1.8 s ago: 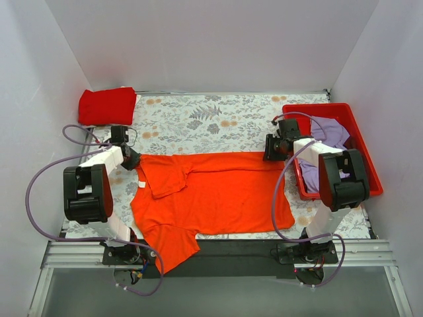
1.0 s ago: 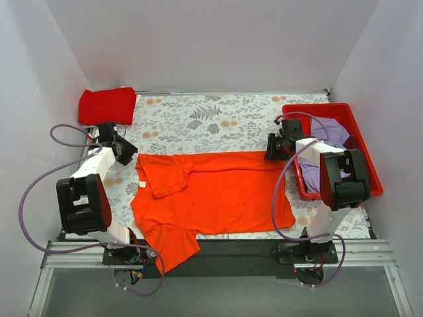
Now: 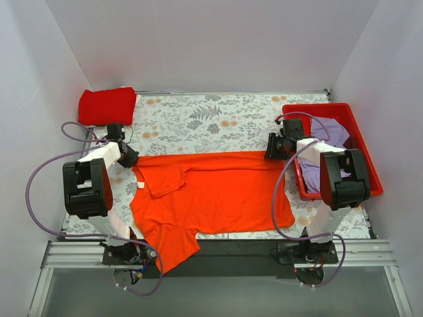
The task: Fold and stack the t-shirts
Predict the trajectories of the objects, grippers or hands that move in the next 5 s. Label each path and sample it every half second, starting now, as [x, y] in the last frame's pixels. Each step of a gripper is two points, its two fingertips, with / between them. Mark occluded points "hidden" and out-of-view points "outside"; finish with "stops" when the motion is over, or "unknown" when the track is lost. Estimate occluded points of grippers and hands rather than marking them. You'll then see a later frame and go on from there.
orange t-shirt: [204, 198] [204, 198] [204, 196] [202, 184] [200, 169] stops
robot's left gripper: [134, 164]/[135, 162] [134, 153]/[141, 147] [148, 164]/[153, 161] [146, 139]/[151, 135] [137, 137]/[148, 129] [132, 186]/[140, 177] [135, 196]/[141, 189] [137, 197]/[140, 193] stops
robot's right gripper: [266, 157]/[271, 157] [264, 150]/[270, 150] [266, 154]/[271, 154] [261, 131]/[266, 132] [264, 123]/[271, 123] [263, 169]/[270, 168] [267, 182]/[273, 182] [272, 183]/[280, 183] [280, 189]/[288, 190] [279, 190]/[286, 191] [278, 187]/[285, 188]

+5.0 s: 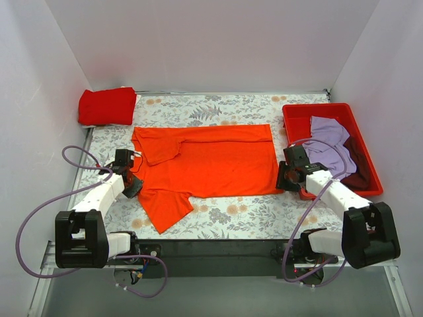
orange t-shirt: [200, 166] [200, 167] [200, 168] [200, 162] [199, 158] [199, 155] [199, 153] [199, 153] [199, 153] [199, 153] [202, 151]
robot's left gripper: [136, 193]/[137, 192] [136, 193]/[137, 192] [136, 192]/[137, 190] [136, 174]/[137, 173] [134, 165]/[135, 164] [135, 161]/[136, 160] [135, 162]/[137, 160] [128, 159]/[138, 149] [146, 185]/[160, 176] [153, 195]/[162, 191] [157, 175]/[159, 175]
robot's right gripper: [278, 187]/[285, 188] [279, 189]/[284, 190] [283, 192]/[283, 192] [280, 171]/[280, 171] [281, 157]/[281, 157] [279, 155]/[279, 155] [277, 155]/[277, 155] [270, 148]/[278, 148] [265, 170]/[277, 169] [265, 181]/[277, 180] [265, 182]/[276, 181]

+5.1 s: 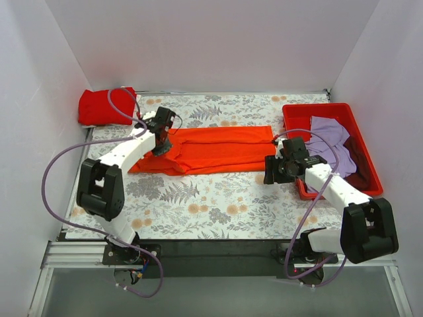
orange t-shirt: [202, 151] [203, 150] [203, 150] [203, 150] [203, 150] [203, 151] [201, 157] [203, 164] stops
robot's left gripper: [161, 154]/[162, 153] [166, 132]/[167, 132] [154, 135]/[171, 129] [122, 180]/[135, 166] [129, 177]/[137, 166] [131, 174]/[133, 171] [125, 186]/[126, 184] [116, 186]/[123, 178] [136, 172]/[150, 162] [163, 173]/[177, 169] [164, 171]/[179, 168]
robot's right gripper: [264, 182]/[276, 180] [264, 182]/[275, 180] [263, 180]/[274, 179] [270, 167]/[278, 168] [272, 164]/[277, 164] [270, 166]/[273, 166] [273, 174]/[276, 175] [275, 183]/[281, 184] [235, 174]/[246, 168] [218, 174]/[227, 165] [219, 175]/[227, 165]

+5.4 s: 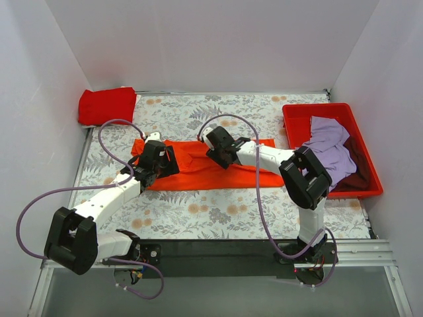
orange t-shirt: [203, 164] [203, 164] [203, 164] [204, 165] [206, 166] [206, 166] [207, 166] [210, 170] [213, 173] stops
robot's left gripper: [163, 170]/[177, 166] [163, 170]/[177, 166] [148, 174]/[159, 170] [134, 185]/[143, 178] [133, 172]/[146, 163] [134, 185]/[145, 176] [136, 189]/[146, 179] [133, 194]/[143, 184] [130, 174]/[143, 162] [152, 159]/[165, 150] [158, 155]/[171, 148]
robot's right gripper: [226, 161]/[234, 151] [250, 152]/[261, 143] [259, 179]/[269, 176] [267, 180]/[278, 180] [258, 166]/[268, 166] [220, 160]/[227, 159] [247, 181]/[256, 179] [256, 187]/[266, 185] [253, 185]/[262, 184] [218, 164]/[223, 164] [202, 161]/[206, 162]

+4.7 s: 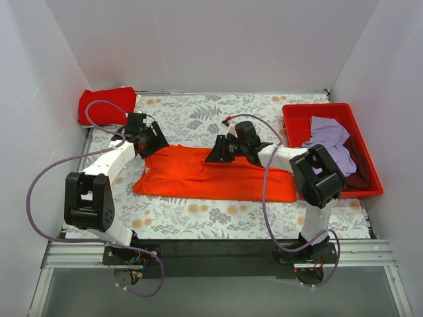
orange t-shirt: [213, 173] [213, 173] [213, 173] [213, 173] [213, 173] [213, 173] [213, 173] [213, 173] [221, 177] [225, 180] [225, 180]
robot's left gripper: [155, 152]/[169, 145] [158, 156]/[172, 149] [159, 154]/[173, 148] [160, 154]/[174, 148] [160, 154]/[174, 148] [159, 154]/[171, 148] [150, 162]/[165, 153] [147, 190]/[159, 182] [153, 163]/[166, 156] [159, 144]/[177, 139] [182, 147]/[195, 142]
robot's right gripper: [206, 160]/[209, 160] [202, 163]/[205, 164] [199, 165]/[203, 166] [201, 165]/[201, 165] [202, 162]/[202, 162] [202, 162]/[202, 162] [219, 158]/[227, 156] [250, 191]/[259, 187] [241, 207]/[250, 203] [215, 228]/[222, 222] [230, 227]/[233, 224]

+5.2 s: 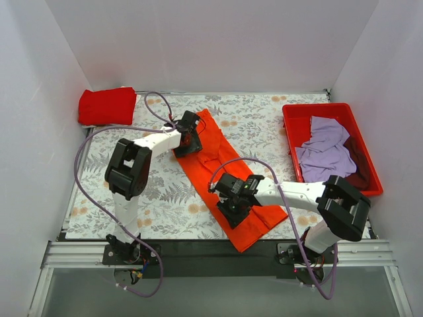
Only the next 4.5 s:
orange t-shirt: [225, 180] [214, 180] [207, 175] stops
robot's left gripper: [184, 156]/[196, 151] [188, 141]/[203, 138] [191, 130]/[209, 128] [179, 128]/[200, 121] [160, 208]/[180, 199] [161, 221]/[181, 211] [160, 224]/[180, 213] [162, 226]/[183, 217] [163, 230]/[184, 221] [163, 234]/[185, 226]
robot's right gripper: [232, 227]/[235, 224] [199, 233]/[202, 229] [194, 227]/[198, 222] [230, 227]/[239, 222] [234, 230]/[243, 229] [227, 234]/[236, 233] [230, 236]/[241, 234] [234, 233]/[244, 232] [233, 235]/[241, 233] [231, 238]/[237, 236]

